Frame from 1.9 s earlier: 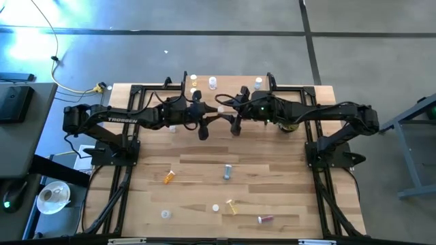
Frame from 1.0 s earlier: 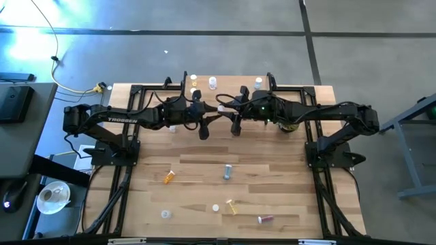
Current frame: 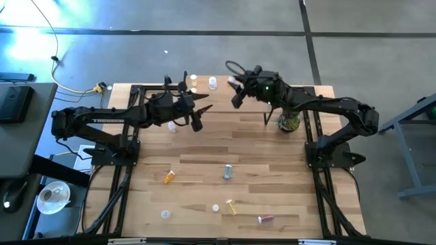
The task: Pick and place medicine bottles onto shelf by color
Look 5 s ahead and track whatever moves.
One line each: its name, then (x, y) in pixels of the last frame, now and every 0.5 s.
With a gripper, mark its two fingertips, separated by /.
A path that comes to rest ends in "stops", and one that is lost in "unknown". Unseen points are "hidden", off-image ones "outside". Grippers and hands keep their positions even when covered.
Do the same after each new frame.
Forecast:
robot's left gripper: (209, 96)/(213, 104) (207, 96)/(210, 105) (207, 96)/(210, 105) (207, 96)/(210, 104) (207, 96)/(210, 105) (203, 106)/(205, 115) (190, 129)/(192, 137) (182, 145)/(184, 153) (175, 158)/(177, 165) (169, 169)/(173, 176) (165, 174)/(169, 181)
robot's right gripper: (228, 81)/(231, 78) (230, 81)/(233, 78) (232, 83)/(234, 80) (231, 85)/(234, 82) (230, 85)/(235, 80) (233, 83)/(238, 77) (229, 94)/(233, 88) (226, 108)/(230, 100) (224, 117)/(227, 109) (227, 122)/(230, 115) (227, 125)/(229, 117)

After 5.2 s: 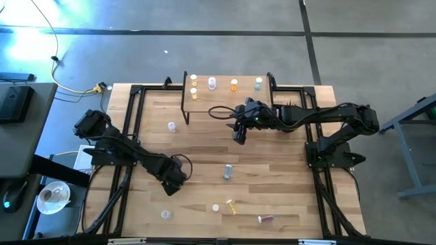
orange pill bottle with white cap: hidden hidden hidden (211, 163) (219, 156) (228, 148) (231, 144) (232, 141) (233, 138) (234, 126) (237, 108)
robot's left gripper: (164, 174)/(168, 181) (166, 179)/(168, 182) (185, 177)/(185, 180) (206, 163)/(206, 167) (224, 154)/(224, 159) (232, 147)/(232, 151) (234, 143)/(235, 148) (236, 140)/(236, 144) (235, 138)/(236, 144) (226, 132)/(228, 142) (209, 129)/(211, 139)
robot's right gripper: (227, 124)/(229, 117) (227, 124)/(230, 117) (229, 128)/(231, 119) (231, 135)/(232, 127) (234, 142)/(233, 134) (234, 144)/(232, 136) (235, 145)/(232, 137) (234, 143)/(233, 136) (234, 142)/(233, 137) (231, 131)/(231, 126) (232, 105)/(234, 100)

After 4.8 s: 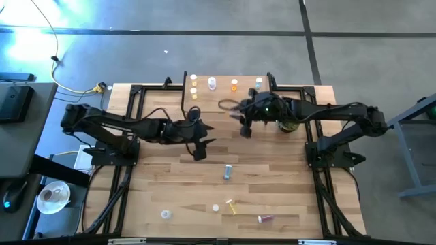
orange pill bottle with white cap: (236, 113) (238, 100) (239, 90) (236, 93) hidden hidden hidden hidden (236, 95) stops
robot's left gripper: (214, 130)/(216, 139) (202, 129)/(205, 137) (196, 136)/(199, 144) (191, 137)/(195, 145) (192, 137)/(195, 144) (192, 137)/(195, 144) (191, 137)/(194, 144) (192, 141)/(194, 149) (183, 139)/(187, 146) (168, 134)/(176, 139) (165, 127)/(173, 130)
robot's right gripper: (230, 114)/(231, 109) (235, 96)/(237, 92) (235, 90)/(237, 86) (232, 96)/(234, 93) (232, 97)/(235, 94) (233, 97)/(235, 93) (232, 95)/(235, 90) (234, 93)/(238, 88) (237, 108)/(239, 102) stops

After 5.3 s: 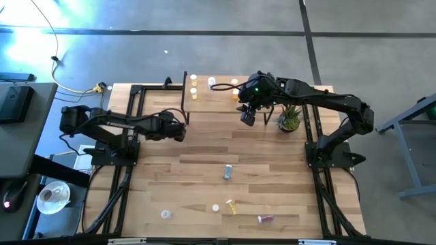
white medicine bottle: hidden hidden hidden hidden hidden (197, 108) (204, 89) (208, 86) (209, 89) (211, 91) (211, 95)
robot's left gripper: (164, 125)/(173, 128) (166, 121)/(175, 124) (168, 122)/(173, 124) (172, 129)/(177, 132) (187, 132)/(191, 137) (197, 105)/(201, 110) (199, 81)/(203, 85) (208, 91)/(212, 95) (210, 93)/(213, 98) stops
robot's right gripper: (237, 109)/(239, 103) (237, 109)/(239, 103) (237, 109)/(239, 103) (237, 109)/(239, 103) (237, 109)/(239, 103) (236, 101)/(238, 95) (240, 96)/(244, 90) stops

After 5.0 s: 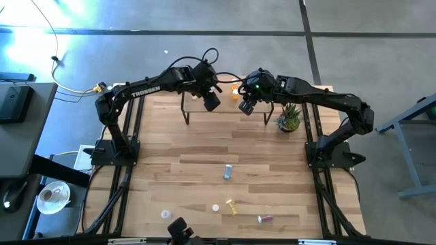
robot's left gripper: (210, 91)/(215, 97) (208, 84)/(212, 91) (205, 96)/(207, 105) (202, 128)/(203, 136) (195, 138)/(196, 146) (191, 147)/(191, 155) (190, 155)/(189, 164) (189, 160)/(188, 169) (187, 166)/(185, 175) stops
robot's right gripper: (242, 94)/(246, 89) (243, 95)/(247, 90) (245, 105)/(248, 100) (246, 117)/(249, 111) (244, 131)/(247, 126) (239, 149)/(244, 145) (232, 166)/(239, 162) (226, 170)/(234, 167) stops

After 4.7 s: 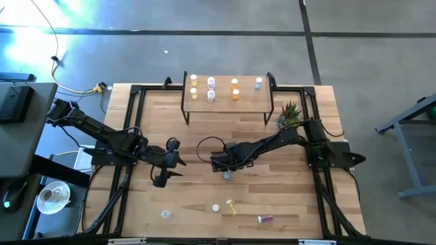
blue pill bottle with white cap: (228, 171) (227, 170) (226, 169) hidden hidden (240, 122) (256, 110) (272, 101) (262, 105) (260, 93) (261, 95)
robot's left gripper: (186, 166)/(183, 175) (186, 166)/(183, 175) (186, 166)/(183, 175) (186, 166)/(183, 175) (186, 165)/(183, 174) (186, 165)/(183, 174) (187, 162)/(185, 171) (191, 154)/(189, 163) (192, 148)/(191, 158) (192, 143)/(192, 152) (192, 136)/(192, 145)
robot's right gripper: (225, 167)/(231, 166) (227, 168)/(232, 167) (227, 166)/(231, 165) (219, 150)/(223, 148) (224, 133)/(228, 130) (234, 125)/(238, 123) (252, 105)/(257, 104) (275, 94)/(280, 93) (260, 101)/(265, 100) (253, 89)/(257, 86) (262, 91)/(266, 88)

